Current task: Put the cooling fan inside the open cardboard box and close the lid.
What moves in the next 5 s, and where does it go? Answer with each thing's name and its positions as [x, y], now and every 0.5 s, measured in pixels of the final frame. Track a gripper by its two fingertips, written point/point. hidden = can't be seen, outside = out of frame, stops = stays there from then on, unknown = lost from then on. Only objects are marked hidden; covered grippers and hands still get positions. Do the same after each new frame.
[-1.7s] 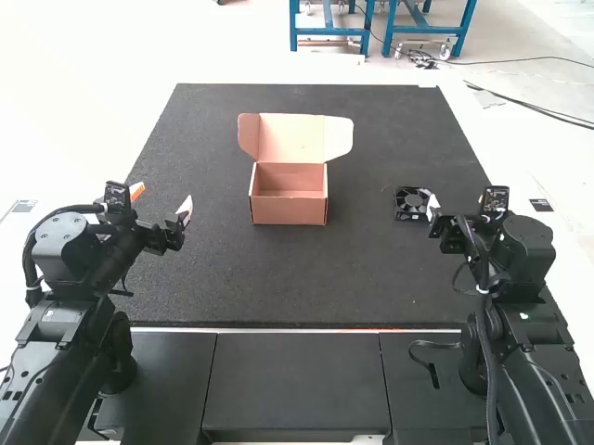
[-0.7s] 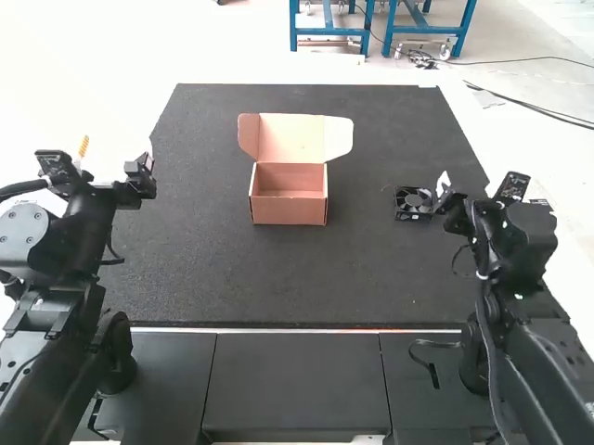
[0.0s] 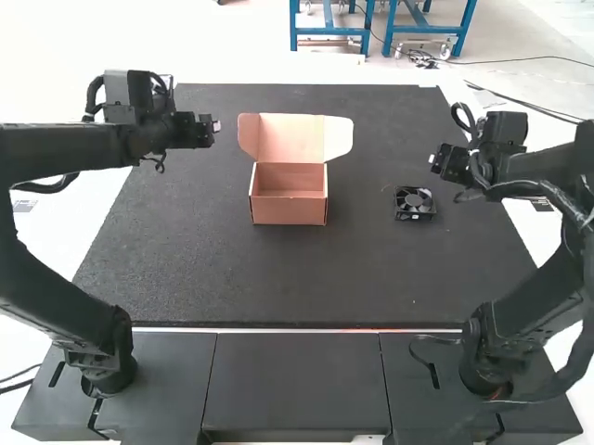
black cooling fan: [414, 203] [414, 203] [414, 203] [416, 204] [390, 196] [344, 184] [299, 171] [283, 168] [287, 172] [290, 176] [292, 181]
robot's left gripper: [177, 128]/[214, 125] [209, 124]/[243, 127] [209, 120]/[244, 123] [200, 122]/[235, 124] [196, 99]/[232, 101] [182, 103]/[218, 105] [204, 111]/[239, 112] [195, 108]/[231, 106] [188, 109]/[226, 105] [188, 113]/[226, 110] [189, 122]/[226, 119]
robot's right gripper: [435, 159]/[471, 165] [423, 198]/[456, 199] [428, 195]/[461, 194] [434, 203]/[449, 202] [434, 204]/[434, 204] [444, 223]/[444, 223] [323, 180]/[323, 180] [301, 159]/[301, 159] [307, 164]/[307, 164] [309, 172]/[309, 172] [312, 177]/[312, 177]

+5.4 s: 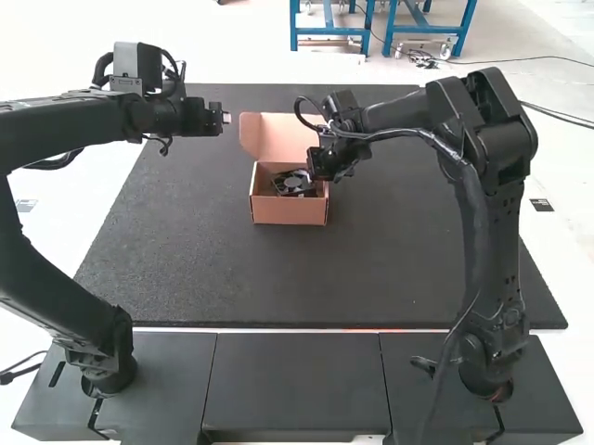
black cooling fan: [294, 184] [296, 197] stops
robot's left gripper: [189, 122]/[226, 119] [189, 124]/[226, 121] [199, 132]/[234, 128] [205, 136]/[238, 130] [202, 133]/[235, 127] [196, 135]/[230, 128] [197, 136]/[230, 129] [197, 135]/[230, 129] [197, 135]/[230, 128] [197, 134]/[230, 128] [207, 133]/[239, 127]
robot's right gripper: [311, 177]/[311, 177] [301, 174]/[315, 173] [301, 120]/[324, 118] [349, 117]/[375, 114] [334, 116]/[353, 113] [339, 132]/[344, 132] [335, 130]/[344, 129] [340, 115]/[347, 114] [341, 125]/[347, 125] [340, 123]/[340, 123] [339, 126]/[339, 126]

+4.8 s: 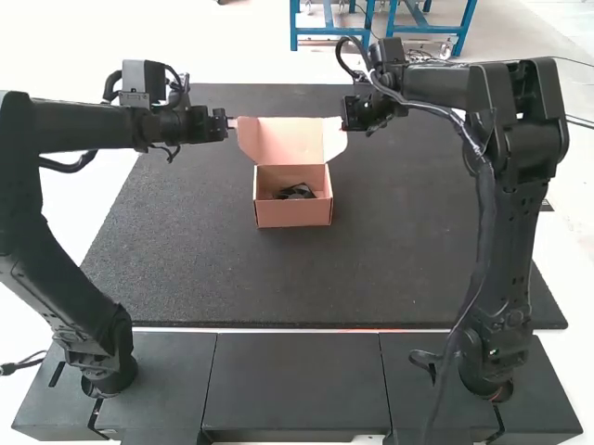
brown cardboard box: [292, 170] [292, 169] [292, 168] [291, 168] [291, 168] [291, 168] [292, 168] [292, 169] [294, 172] [295, 178] [296, 182]
robot's left gripper: [201, 130]/[233, 124] [219, 122]/[250, 117] [225, 129]/[253, 125] [210, 127]/[238, 124] [222, 126]/[243, 123] [234, 126]/[241, 125] [243, 124]/[243, 124] [246, 127]/[246, 127] [256, 136]/[256, 136] [256, 161]/[256, 161] [253, 182]/[253, 182]
robot's right gripper: [340, 126]/[340, 126] [338, 126]/[338, 126] [338, 129]/[338, 129] [338, 130]/[338, 130] [338, 130]/[338, 130] [337, 130]/[337, 130] [337, 132]/[337, 132] [329, 131]/[329, 131] [327, 139]/[327, 139] [323, 171]/[323, 171] [327, 195]/[327, 195]

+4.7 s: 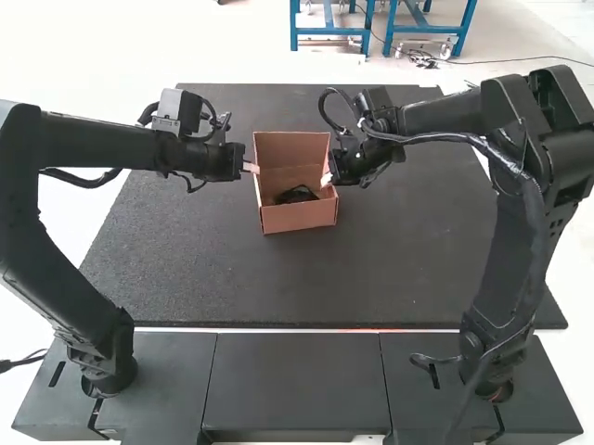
brown cardboard box: [295, 182] [296, 182] [297, 182] [297, 183] [297, 183] [297, 183] [297, 185] [297, 191] [298, 198] stops
robot's left gripper: [255, 170]/[255, 170] [252, 188]/[252, 188] [243, 186]/[267, 184] [244, 107]/[269, 99] [254, 95]/[276, 85] [261, 129]/[283, 119] [276, 146]/[298, 135] [282, 156]/[304, 147] [296, 208]/[318, 203] [299, 175]/[321, 169] [283, 149]/[304, 141]
robot's right gripper: [324, 182]/[324, 182] [328, 199]/[328, 199] [315, 189]/[335, 186] [312, 171]/[340, 168] [296, 171]/[324, 170] [270, 158]/[295, 161] [272, 168]/[296, 172] [273, 173]/[298, 178] [277, 164]/[301, 170] [279, 172]/[303, 179] [280, 175]/[305, 184]

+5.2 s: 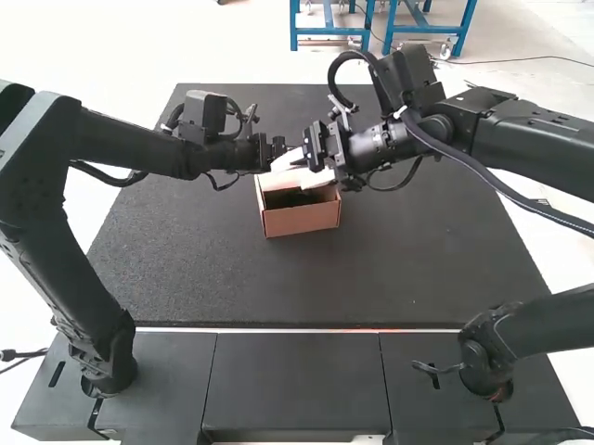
robot's left gripper: [282, 161]/[303, 154] [295, 191]/[315, 186] [299, 202]/[318, 198] [286, 185]/[307, 180] [155, 90]/[191, 87] [132, 131]/[172, 131] [135, 150]/[183, 164] [135, 161]/[184, 180] [123, 145]/[178, 169] [138, 156]/[186, 174] [135, 190]/[180, 195]
robot's right gripper: [280, 170]/[305, 180] [280, 162]/[305, 173] [284, 153]/[308, 167] [297, 140]/[324, 149] [501, 116]/[552, 119] [425, 181]/[462, 176] [407, 194]/[447, 177] [434, 185]/[479, 172] [455, 157]/[510, 142] [438, 166]/[483, 162] [440, 195]/[486, 198]

